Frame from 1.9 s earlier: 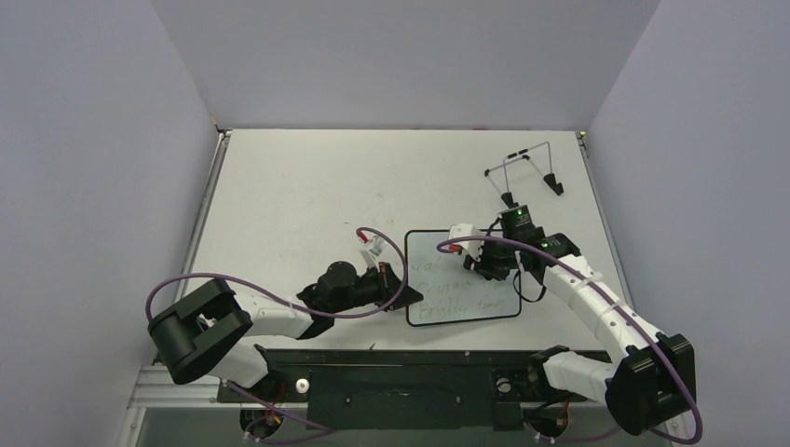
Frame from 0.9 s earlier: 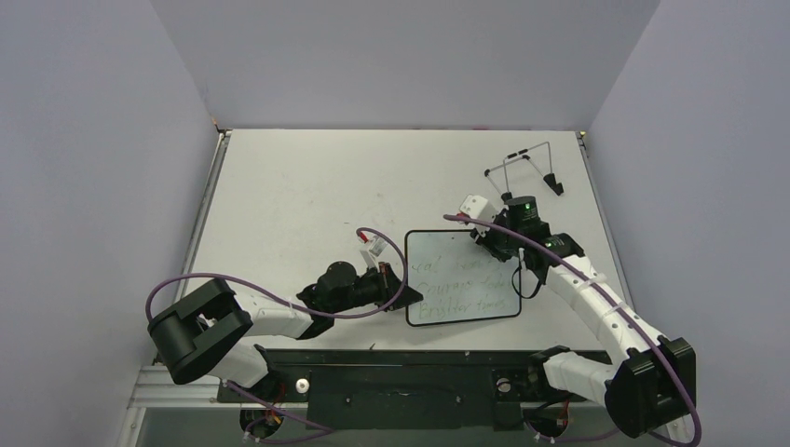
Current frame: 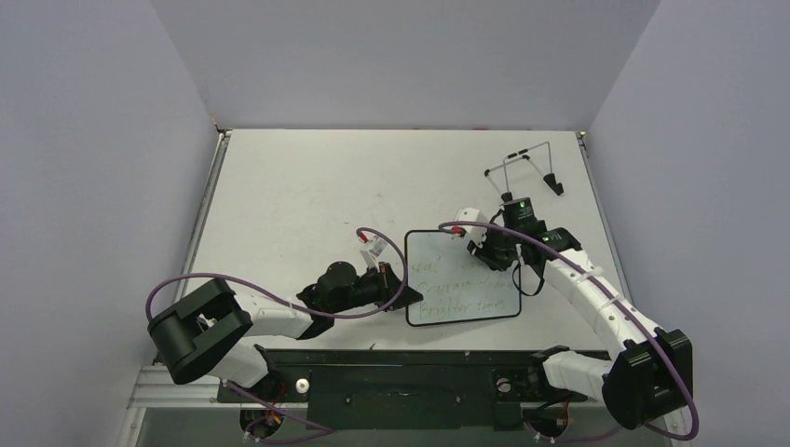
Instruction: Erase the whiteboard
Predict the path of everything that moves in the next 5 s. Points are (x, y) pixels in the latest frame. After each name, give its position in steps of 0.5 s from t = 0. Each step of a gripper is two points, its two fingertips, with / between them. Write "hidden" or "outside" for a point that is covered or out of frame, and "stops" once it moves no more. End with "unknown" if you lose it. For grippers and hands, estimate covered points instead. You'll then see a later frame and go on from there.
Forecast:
robot's right gripper: (483, 258)/(485, 251) (494, 243)/(498, 237) (486, 257)/(489, 251) (486, 258)/(489, 252) (485, 262)/(487, 256) (489, 254)/(492, 248) (489, 258)/(492, 252) (490, 260)/(493, 254) (497, 250)/(501, 244) (497, 257)/(500, 251) (502, 252)/(505, 246)

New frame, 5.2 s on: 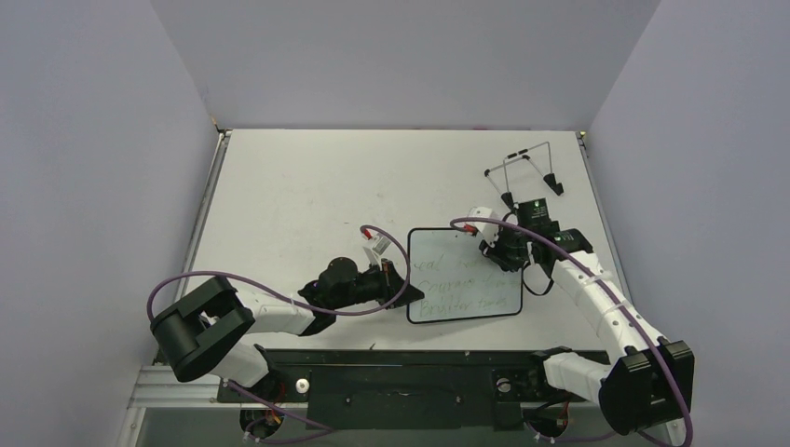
robot's right gripper: (495, 258)/(498, 252) (493, 267)/(495, 261) (502, 256)/(505, 250) (511, 250)/(515, 245) (504, 256)/(508, 251) (499, 260)/(502, 254) (505, 255)/(508, 250) (515, 247)/(519, 242) (500, 260)/(502, 254) (507, 263)/(510, 257) (512, 251)/(516, 246)

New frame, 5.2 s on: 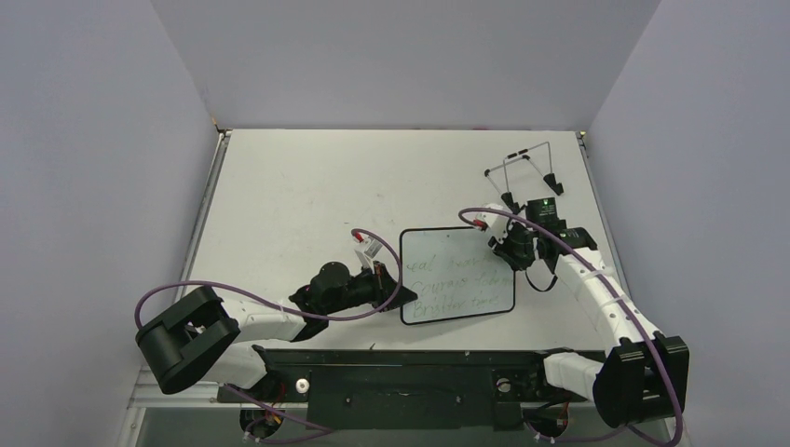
small black eraser: (509, 253) (506, 259) (509, 251) (510, 249) (510, 251) (512, 254) (515, 239) (512, 250) (506, 252) (499, 248) (467, 265)
robot's right gripper: (506, 257)/(510, 251) (507, 262)/(510, 256) (515, 247)/(519, 242) (510, 245)/(515, 240) (508, 262)/(511, 256) (513, 253)/(517, 247) (510, 238)/(515, 233) (511, 259)/(513, 253) (514, 242)/(519, 237) (498, 255)/(501, 249) (463, 267)/(463, 260)

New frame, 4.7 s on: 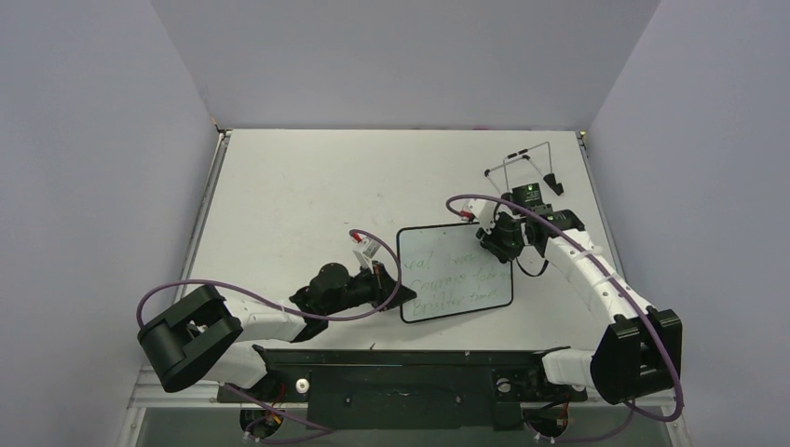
small black eraser: (496, 246) (457, 265) (447, 265) (439, 271) (433, 276) stops
robot's right gripper: (492, 250)/(495, 244) (447, 268)/(446, 260) (441, 272)/(442, 265) (430, 269)/(431, 262) (426, 268)/(427, 260) (423, 278)/(423, 271) (423, 279)/(422, 272) (418, 269)/(419, 262) (419, 268)/(420, 260) (416, 280)/(416, 272) (418, 282)/(418, 275)

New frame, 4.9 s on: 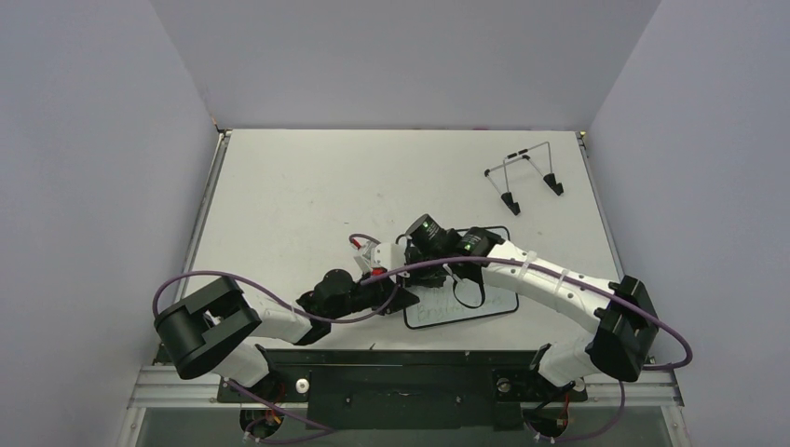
small black eraser: (426, 279) (432, 267) (424, 278) (421, 284) (434, 271) (441, 278) (446, 280) (453, 274) (463, 269) (465, 275) (465, 277)
robot's right gripper: (418, 279)/(418, 272) (424, 265)/(426, 258) (418, 266)/(420, 259) (412, 280)/(412, 272) (428, 266)/(429, 259) (438, 266)/(440, 259) (443, 266)/(444, 259) (442, 276)/(443, 269) (454, 279)/(455, 272) (462, 262)/(464, 256) (462, 268)/(463, 261)

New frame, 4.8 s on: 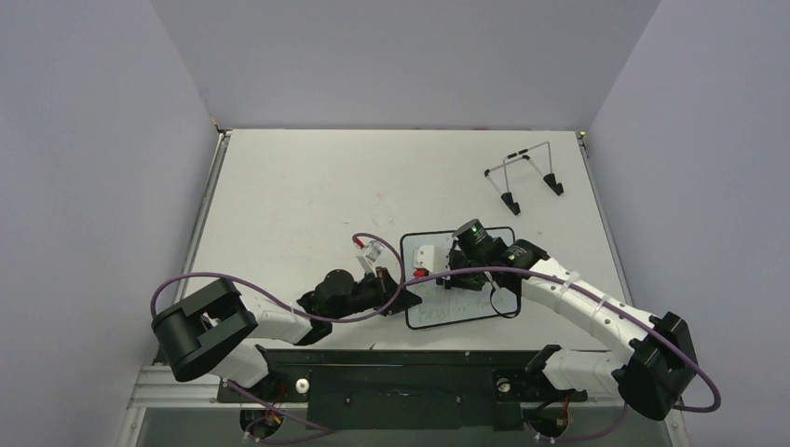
small black eraser: (463, 282) (469, 271) (470, 277) (473, 277) (476, 274) (475, 274) (467, 282) (469, 276) (472, 269) stops
robot's right gripper: (457, 279)/(458, 272) (462, 273)/(463, 266) (463, 275)/(463, 268) (467, 276)/(468, 269) (470, 274)/(471, 267) (471, 271)/(472, 264) (461, 282)/(461, 275) (466, 269)/(467, 262) (473, 267)/(474, 261) stops

